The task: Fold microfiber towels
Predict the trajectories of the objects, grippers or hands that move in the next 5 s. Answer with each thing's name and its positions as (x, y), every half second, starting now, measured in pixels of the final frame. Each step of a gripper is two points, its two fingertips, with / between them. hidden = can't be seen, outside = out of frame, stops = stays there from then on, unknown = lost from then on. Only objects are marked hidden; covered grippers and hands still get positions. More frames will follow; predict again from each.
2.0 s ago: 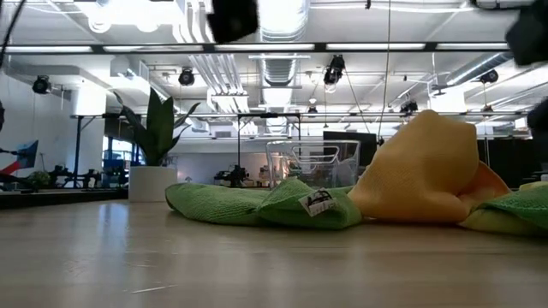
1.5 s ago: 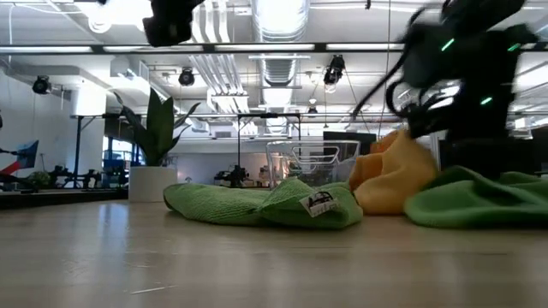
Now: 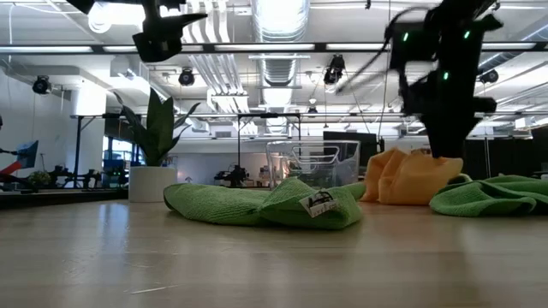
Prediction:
green microfiber towel with tag: (264, 204) (264, 204) (264, 204) (264, 205) (264, 205) (268, 199) (273, 193) (279, 172) (287, 128) (296, 101) (289, 73)
robot's left gripper: (204, 17)/outside (165, 63)/outside (142, 98)/(126, 36) (90, 127)/(70, 61) (87, 112)/(66, 36) (93, 101)/(72, 18) (96, 103)/(75, 21) (98, 108)/(79, 30) outside (202, 35)/outside (217, 87)/(215, 61)
robot's right gripper: (435, 156)/(447, 154) outside (315, 26)/(314, 64) (284, 157)/(282, 164) (292, 208)/(292, 203) (294, 221)/(293, 214) (285, 189)/(285, 189) (272, 77)/(272, 77) outside outside outside

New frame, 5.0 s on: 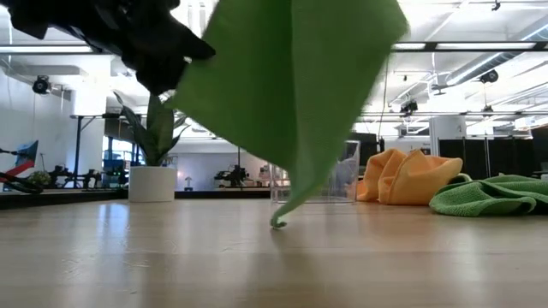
green microfiber towel with tag: (289, 73) (304, 74) (308, 75) (292, 75) (293, 75) (295, 76) (291, 76) (286, 75) (280, 65) (273, 55) (212, 80)
robot's left gripper: (217, 87)/(215, 61) (226, 93)/(226, 72) (229, 79)/(228, 54) (227, 100)/(234, 86) (249, 108)/(255, 90) (260, 95)/(267, 74) (264, 119)/(278, 107) (245, 141)/(249, 138) (202, 77)/(202, 77) (169, 0)/(169, 0) outside

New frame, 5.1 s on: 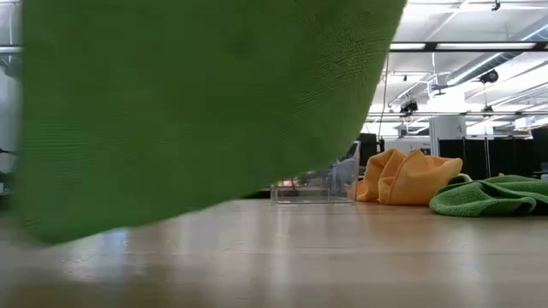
green microfiber towel with tag: (193, 90) hidden (218, 77) (237, 127) (255, 178) (261, 215) (233, 218) (227, 228) stops
robot's left gripper: outside outside outside outside (7, 67)/(7, 67) (93, 153)/(93, 153) (112, 176)/(109, 176) (100, 168)/(97, 155) (176, 89)/(165, 39) (268, 147)/(266, 117) (251, 242)/(251, 242)
robot's right gripper: outside outside outside outside (406, 1)/(406, 1) (354, 129)/(354, 129) (350, 155)/(357, 156) (356, 72)/(369, 100) (468, 93)/(481, 146) (483, 174)/(475, 196) (487, 216)/(473, 220)

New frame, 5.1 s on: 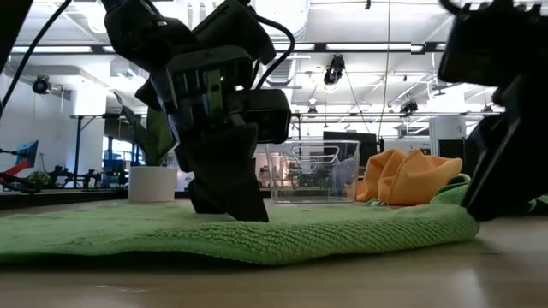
green microfiber towel with tag: (229, 230) (228, 228) (226, 221) (229, 221) (232, 216) (278, 200) (275, 200) (261, 228) stops
robot's left gripper: (248, 251)/(248, 251) (246, 254)/(246, 254) (253, 251)/(253, 251) (253, 251)/(253, 251) (254, 251)/(254, 251) (253, 251)/(253, 251) (255, 249)/(255, 249) (254, 247)/(254, 247) (254, 245)/(254, 245) (258, 221)/(258, 221) (227, 124)/(227, 124)
robot's right gripper: (476, 224)/(463, 227) (517, 218)/(476, 235) (446, 183)/(425, 207) (460, 214)/(430, 229) (446, 273)/(433, 275) (532, 122)/(531, 122) outside (411, 82)/(415, 103) (360, 220)/(366, 221) (379, 208)/(381, 208) (342, 124)/(343, 124)

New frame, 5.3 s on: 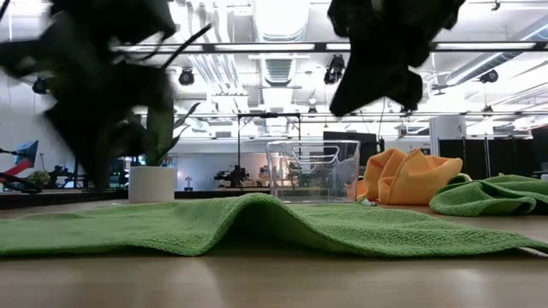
green microfiber towel with tag: (257, 227) (257, 227) (257, 227) (252, 229) (244, 232) stops
robot's left gripper: (87, 195)/(87, 195) (5, 209)/(5, 209) (29, 200)/(29, 200) outside outside (16, 169)/(16, 169) (37, 195)/(51, 176) (75, 213)/(102, 199) (88, 224)/(116, 210) (76, 223)/(100, 211) (84, 229)/(104, 216)
robot's right gripper: (334, 118)/(335, 120) (340, 128)/(341, 129) (339, 122)/(340, 124) (347, 116)/(348, 117) (331, 84)/(332, 87) (278, 30)/(279, 33) (277, 30)/(278, 33) (274, 23)/(275, 26) (277, 14)/(278, 17) (280, 8)/(281, 12) (281, 5)/(282, 9)

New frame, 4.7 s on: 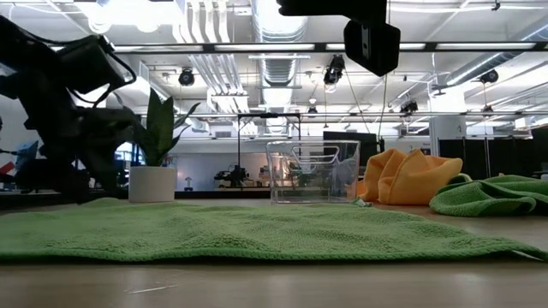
green microfiber towel with tag: (244, 231) (244, 231) (235, 227) (221, 220) (222, 213) (240, 213) (261, 214) (297, 216) (317, 217) stops
robot's left gripper: (78, 229)/(99, 218) (78, 231)/(93, 222) (85, 216)/(85, 215) (133, 166)/(133, 166) (188, 136)/(188, 136) (250, 121)/(250, 121) (308, 123)/(308, 123) (343, 144)/(343, 144) (371, 152)/(371, 152) (362, 167)/(374, 150) (272, 143)/(287, 120)
robot's right gripper: (280, 8)/(281, 11) (284, 0)/(285, 4) outside outside outside outside outside outside outside outside outside

